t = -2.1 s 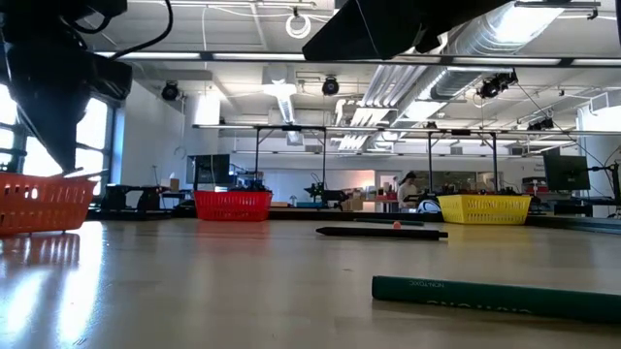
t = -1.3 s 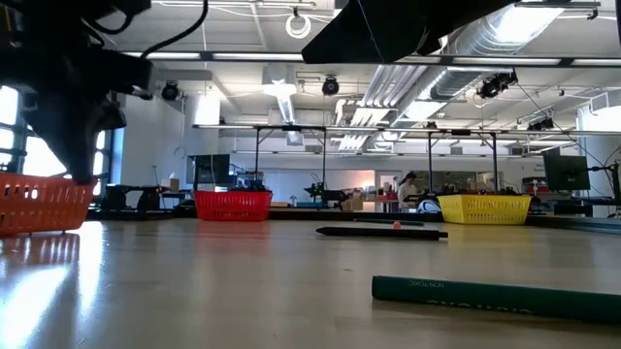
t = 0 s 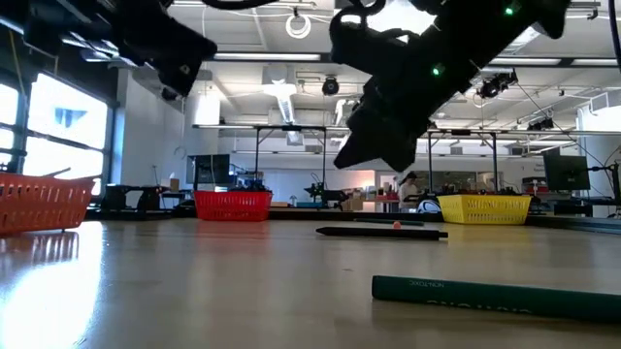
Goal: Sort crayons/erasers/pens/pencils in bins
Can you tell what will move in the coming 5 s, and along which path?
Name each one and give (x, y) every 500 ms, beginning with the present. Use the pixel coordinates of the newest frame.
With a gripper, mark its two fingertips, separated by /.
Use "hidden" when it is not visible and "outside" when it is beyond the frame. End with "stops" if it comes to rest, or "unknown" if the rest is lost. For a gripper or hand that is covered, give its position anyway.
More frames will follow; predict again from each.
black pen: (382, 233) (382, 233) (382, 233) (382, 233) (408, 199) (443, 191) (479, 183) (492, 185) hidden hidden hidden
robot's left gripper: (220, 55)/(220, 55) (236, 64)/(236, 64) (245, 83)/(245, 83) (245, 86)/(245, 86) (245, 86)/(245, 86) (244, 85)/(244, 85) (244, 83)/(244, 83) (244, 83)/(244, 83) (245, 84)/(245, 84) (248, 76)/(248, 76) (255, 80)/(255, 80)
robot's right gripper: (337, 163)/(337, 163) (319, 167)/(319, 167) (369, 205)/(369, 204) (378, 237)/(378, 234) (402, 203)/(402, 202) (450, 147)/(450, 146) (484, 177)/(484, 176) (488, 191)/(488, 190) (485, 192)/(485, 186) (447, 157)/(447, 157) (410, 154)/(410, 154)

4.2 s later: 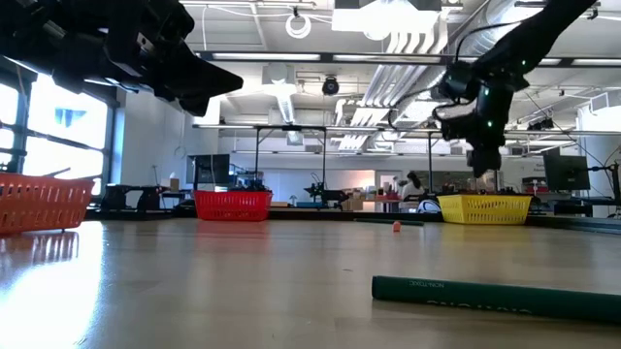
small red eraser: (397, 226) (397, 226) (397, 226) (397, 226) (397, 226) (392, 224) (364, 198) (322, 134) (316, 123) (310, 113) (306, 105)
robot's left gripper: (245, 84)/(245, 84) (249, 69)/(249, 69) (263, 88)/(263, 88) (269, 121)/(269, 121) (268, 125)/(268, 125) (268, 129)/(268, 129) (269, 135)/(268, 134) (289, 127)/(292, 112) (294, 121)/(298, 107) (302, 109)/(305, 96) (304, 105)/(305, 100)
robot's right gripper: (478, 177)/(478, 172) (427, 149)/(427, 149) (413, 164)/(413, 164) (408, 191)/(406, 191) (403, 228)/(393, 225) (400, 231)/(398, 231) (366, 204)/(366, 204) (321, 132)/(321, 132) (314, 123)/(314, 123) (310, 116)/(310, 116) (308, 110)/(308, 110)

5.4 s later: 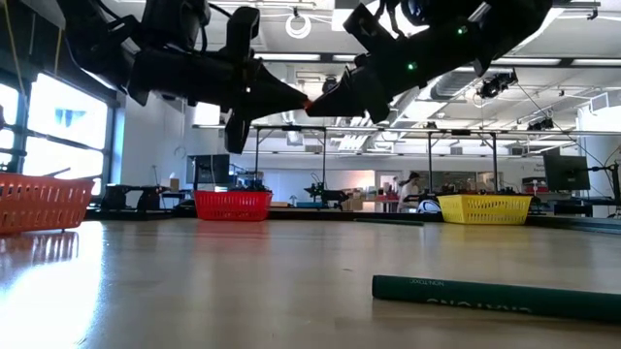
robot's left gripper: (304, 103)/(304, 103) (265, 119)/(265, 119) (235, 168)/(235, 168) (246, 183)/(247, 183) (248, 155)/(254, 153) (260, 120)/(261, 120) (257, 108)/(257, 108) (256, 113)/(256, 113) (256, 117)/(256, 117) (256, 118)/(256, 118) (256, 123)/(256, 123)
robot's right gripper: (307, 111)/(309, 109) (307, 112)/(312, 107) (307, 112)/(307, 111) (305, 103)/(305, 103) (313, 115)/(313, 115) (316, 127)/(316, 127) (316, 127)/(316, 127) (323, 126)/(323, 126) (345, 138)/(345, 138) (367, 169)/(370, 169) (398, 200)/(406, 199)

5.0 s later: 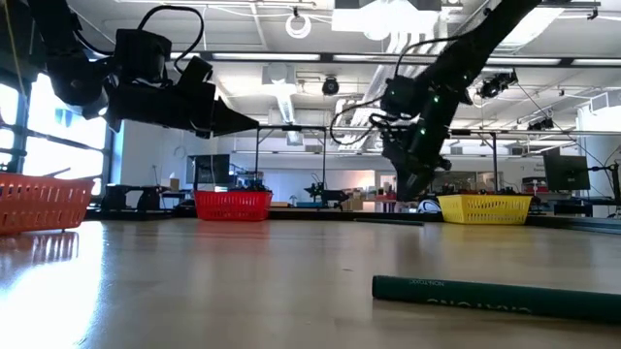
dark green pencil: (389, 222) (389, 222) (389, 222) (380, 217) (364, 209) (315, 175) (298, 152) (295, 142) (293, 142) (293, 144) (282, 147)
robot's left gripper: (256, 123)/(256, 123) (256, 123)/(256, 123) (256, 123)/(256, 123) (261, 141)/(261, 141) (276, 140)/(276, 144) (282, 125)/(280, 137) (285, 135)/(281, 149) (289, 134)/(286, 143) (282, 144)/(281, 147) (278, 151)/(278, 152) (270, 159)/(270, 159)
robot's right gripper: (398, 200)/(406, 199) (414, 220)/(420, 219) (417, 229)/(420, 228) (417, 224)/(417, 224) (393, 213)/(394, 213) (355, 186)/(355, 187) (342, 164)/(342, 165) (340, 158)/(340, 159) (334, 149)/(335, 155) (329, 117)/(331, 140) (372, 104)/(370, 110)

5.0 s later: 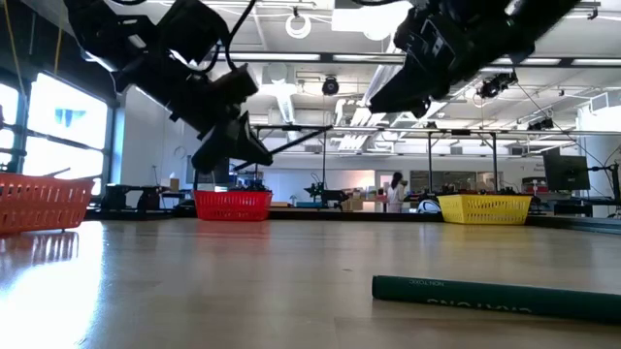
dark green pencil: (282, 147) (236, 112) (102, 131) (86, 149) (70, 167) (54, 185) stops
robot's left gripper: (270, 159)/(270, 159) (231, 126)/(231, 126) (97, 138)/(97, 137) (53, 145)/(53, 145) (23, 180)/(23, 180) outside (120, 113)/(117, 113) (246, 87)/(246, 87) (267, 102)/(267, 102) (267, 116)/(267, 116) (266, 121)/(266, 121)
robot's right gripper: (372, 104)/(370, 110) (370, 93)/(370, 93) (369, 90)/(369, 90) (369, 80)/(369, 80) (369, 80)/(369, 80) (369, 80)/(369, 80) (368, 78)/(368, 78) (357, 73)/(357, 73) (353, 71)/(353, 71) (346, 56)/(352, 70) (575, 193)/(547, 205)

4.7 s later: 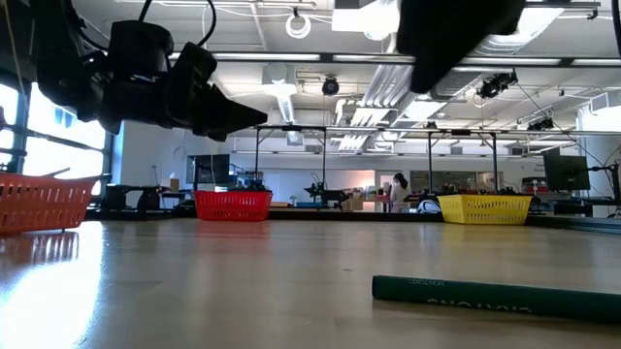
robot's left gripper: (267, 117)/(267, 117) (262, 127)/(262, 127) (254, 137)/(254, 137) (254, 137)/(254, 137) (254, 137)/(254, 137) (254, 138)/(254, 138) (254, 138)/(254, 138) (253, 143)/(253, 143) (233, 143)/(233, 143) (144, 176)/(144, 176) (123, 193)/(123, 193)
robot's right gripper: (401, 51)/(412, 84) (584, 269)/(556, 257) (573, 329)/(557, 313) (578, 289)/(575, 286) outside outside outside outside (595, 129)/(595, 130) (396, 170)/(396, 170) (391, 177)/(391, 177)

